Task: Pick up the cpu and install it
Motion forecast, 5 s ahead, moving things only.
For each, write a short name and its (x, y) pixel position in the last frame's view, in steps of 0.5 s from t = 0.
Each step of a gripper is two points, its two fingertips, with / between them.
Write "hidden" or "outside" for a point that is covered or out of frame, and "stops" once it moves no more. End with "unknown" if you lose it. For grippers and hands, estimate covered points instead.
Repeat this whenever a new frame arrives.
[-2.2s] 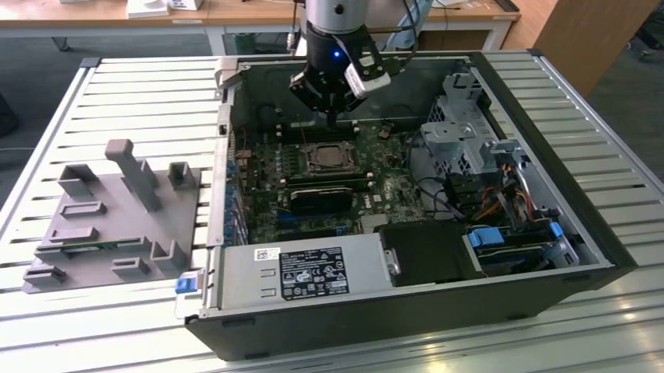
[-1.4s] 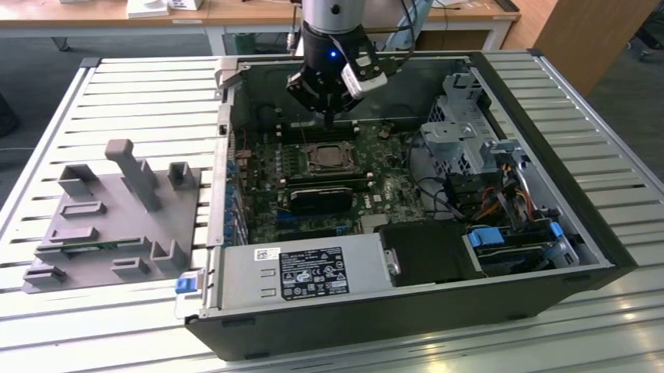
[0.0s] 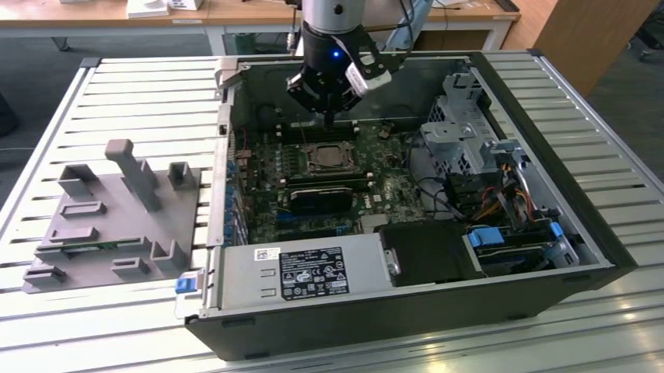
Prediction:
gripper: (328, 137)/(327, 137) (327, 137)/(327, 137) (325, 137)/(325, 137) (323, 137)/(323, 137) (320, 138)/(320, 138) (315, 138)/(315, 138) (308, 139)/(307, 139) (301, 140)/(301, 140) (297, 140)/(296, 140) (294, 137)/(294, 137) (293, 135)/(293, 135)

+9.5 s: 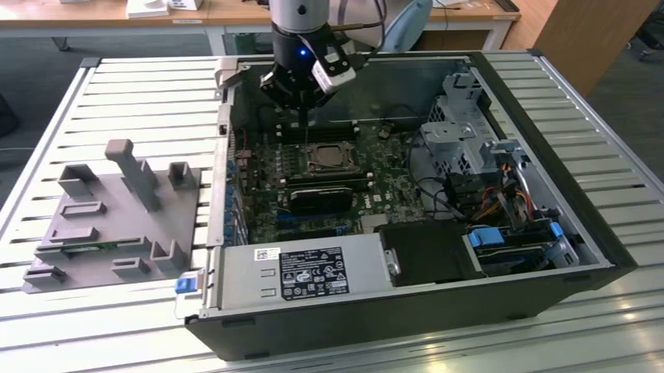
metal CPU socket lever: (307, 134) (308, 134) (313, 135) (324, 137) stops
gripper: (304, 133)/(303, 133) (305, 133)/(304, 133) (306, 133)/(305, 133) (308, 133)/(307, 133) (309, 130)/(309, 130) (310, 131)/(309, 131) (314, 133)/(314, 133) (317, 136)/(317, 136) (320, 136)/(320, 136) stops

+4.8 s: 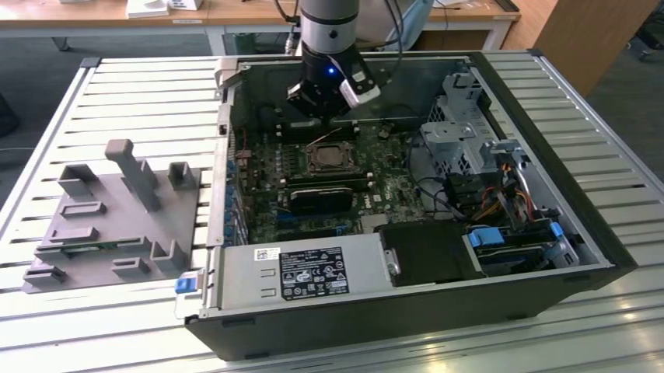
gripper: (324, 138)/(323, 138) (325, 138)/(325, 138) (327, 138)/(326, 138) (329, 138)/(329, 138) (332, 139)/(332, 139) (333, 142)/(333, 142) stops

